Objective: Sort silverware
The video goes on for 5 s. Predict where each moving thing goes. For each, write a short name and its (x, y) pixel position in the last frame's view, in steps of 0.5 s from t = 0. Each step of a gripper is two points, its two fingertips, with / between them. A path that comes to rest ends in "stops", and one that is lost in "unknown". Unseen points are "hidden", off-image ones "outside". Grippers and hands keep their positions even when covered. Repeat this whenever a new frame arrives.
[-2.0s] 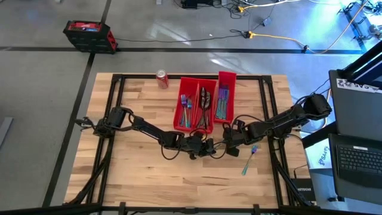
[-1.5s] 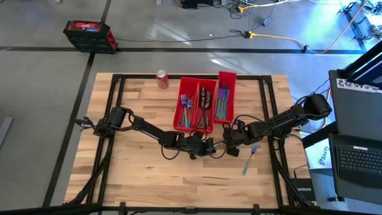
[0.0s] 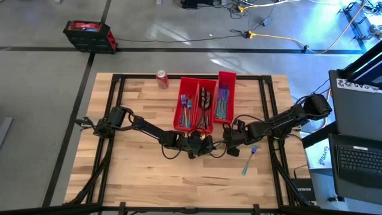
iridescent fork: (217, 142) (217, 142) (217, 142) (217, 142) (217, 142) (218, 142) (219, 138) (216, 133) (203, 122) (190, 111) (183, 103)
robot's left gripper: (212, 150)/(216, 148) (213, 149)/(215, 147) (214, 147)/(214, 147) (214, 148)/(215, 147) (216, 147)/(216, 147) (216, 146)/(216, 146) (216, 143)/(216, 143) (215, 136)/(215, 136) (200, 125)/(200, 125) (185, 118)/(185, 118) (181, 109)/(181, 109)
robot's right gripper: (229, 139)/(229, 139) (229, 139)/(229, 139) (229, 139)/(229, 139) (229, 138)/(229, 138) (229, 140)/(229, 140) (231, 136)/(231, 135) (228, 123)/(229, 121) (232, 118)/(233, 116) (235, 116)/(236, 114) stops

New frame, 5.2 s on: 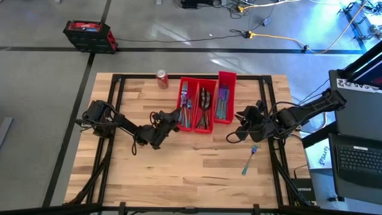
iridescent fork: (183, 102) (184, 102) (186, 108) (186, 107) (187, 109) (187, 111) (187, 112) (188, 112) stops
robot's left gripper: (181, 108)/(181, 108) (182, 109)/(182, 108) (186, 113)/(186, 113) (186, 111)/(186, 111) (188, 112)/(188, 112) (187, 113)/(187, 112) (188, 117)/(188, 114) (189, 122)/(190, 120) (188, 130)/(190, 128) stops

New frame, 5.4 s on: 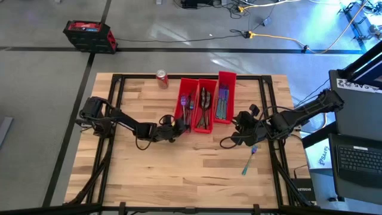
iridescent fork: (190, 114) (193, 114) (194, 113) (191, 108) (190, 106) (190, 99) (186, 84) (188, 91) (188, 101) (188, 107) (188, 109)
robot's left gripper: (190, 127)/(190, 126) (192, 127)/(192, 127) (195, 126)/(195, 126) (193, 119)/(193, 119) (192, 117)/(192, 117) (192, 111)/(192, 111) (189, 101)/(189, 101) (184, 103)/(184, 103) (182, 110)/(182, 110) (183, 113)/(183, 113) (183, 111)/(186, 112)
robot's right gripper: (231, 121)/(232, 119) (231, 122)/(232, 120) (231, 122)/(232, 120) (231, 122)/(232, 120) (231, 122)/(232, 120) (231, 122)/(232, 120) (231, 122)/(232, 120) (230, 122)/(231, 120) (228, 124)/(229, 122) (225, 127)/(226, 125) (224, 128)/(225, 126)

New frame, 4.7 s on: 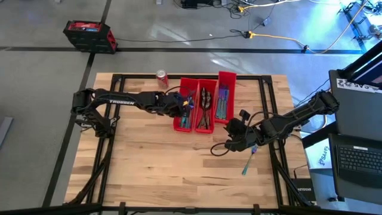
robot's left gripper: (183, 113)/(183, 113) (186, 108)/(190, 108) (193, 120)/(193, 124) (179, 150)/(176, 154) (175, 155)/(172, 159) (175, 154)/(173, 159) (175, 152)/(174, 157) stops
robot's right gripper: (224, 127)/(225, 125) (224, 128)/(225, 126) (232, 140)/(234, 139) (247, 145)/(249, 144) (254, 149)/(254, 149) (257, 153)/(257, 153) (254, 153)/(254, 153) (254, 151)/(254, 151) stops

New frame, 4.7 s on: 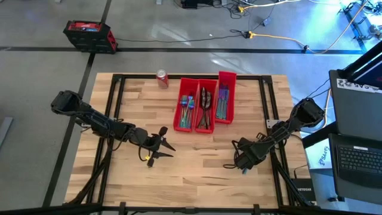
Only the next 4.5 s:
iridescent fork: (249, 159) (249, 159) (250, 159) (250, 159) (245, 163) (242, 165) (242, 165) (242, 166) (233, 168) (221, 170)
robot's right gripper: (255, 150)/(255, 150) (255, 150)/(255, 150) (256, 151)/(256, 151) (256, 151)/(256, 151) (249, 160)/(249, 160) (239, 162)/(239, 162) (252, 157)/(252, 157) (250, 158)/(250, 158) (241, 163)/(241, 163) (221, 159)/(221, 159)

